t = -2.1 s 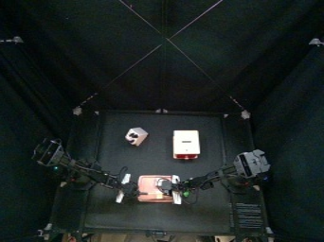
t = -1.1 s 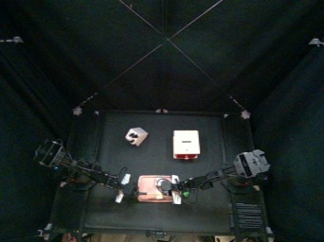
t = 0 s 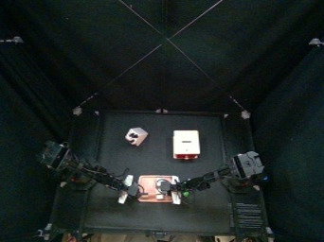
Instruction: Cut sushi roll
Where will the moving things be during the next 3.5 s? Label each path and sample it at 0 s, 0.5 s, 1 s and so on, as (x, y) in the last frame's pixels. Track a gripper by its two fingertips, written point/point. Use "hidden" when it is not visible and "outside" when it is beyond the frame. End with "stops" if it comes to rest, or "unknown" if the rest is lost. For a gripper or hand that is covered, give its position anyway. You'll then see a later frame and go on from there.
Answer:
black knife: (140, 194) (140, 192) (140, 191) (139, 186) (138, 184) (138, 180) stops
left gripper: (137, 192)/(136, 195) (137, 190)/(136, 193) (136, 189)/(135, 192) (132, 184)/(131, 187) (133, 182)/(132, 185) (135, 179)/(134, 182) (136, 177)/(136, 180) (137, 177)/(136, 180)
right gripper: (161, 190)/(161, 194) (162, 190)/(162, 193) (163, 189)/(163, 191) (163, 185)/(163, 187) (163, 183)/(163, 186) stops

